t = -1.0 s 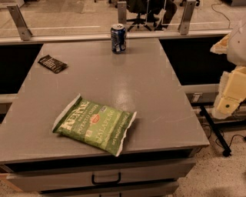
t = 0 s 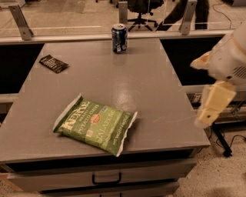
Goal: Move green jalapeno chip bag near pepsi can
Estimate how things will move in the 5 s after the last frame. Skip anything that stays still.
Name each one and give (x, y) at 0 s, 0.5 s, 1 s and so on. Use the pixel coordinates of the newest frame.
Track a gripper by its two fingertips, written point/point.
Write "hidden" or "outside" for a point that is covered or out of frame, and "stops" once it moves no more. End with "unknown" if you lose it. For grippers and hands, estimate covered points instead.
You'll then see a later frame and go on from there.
green jalapeno chip bag: (96, 124) (95, 124) (95, 124) (91, 125) (80, 127) (99, 99) (105, 84) (109, 73) (121, 49) (134, 36) (144, 27)
robot gripper: (191, 65)/(198, 125) (154, 84)/(161, 139) (125, 96)/(128, 152) (103, 109)/(104, 147) (93, 121)/(93, 131) (108, 93)/(106, 100) (115, 77)/(112, 84) (119, 66)/(117, 73) (131, 41)/(130, 48) (143, 28)/(141, 35) (152, 19)/(150, 26)

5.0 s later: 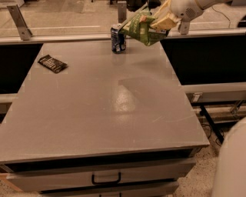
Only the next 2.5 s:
green jalapeno chip bag: (144, 27) (149, 32) (151, 38) (152, 48) (153, 54) (153, 54)
robot gripper: (152, 19)/(150, 26) (156, 24)/(154, 31) (158, 30)/(156, 37) (155, 33)/(152, 44) (158, 22)/(153, 53) (163, 10)/(156, 57)

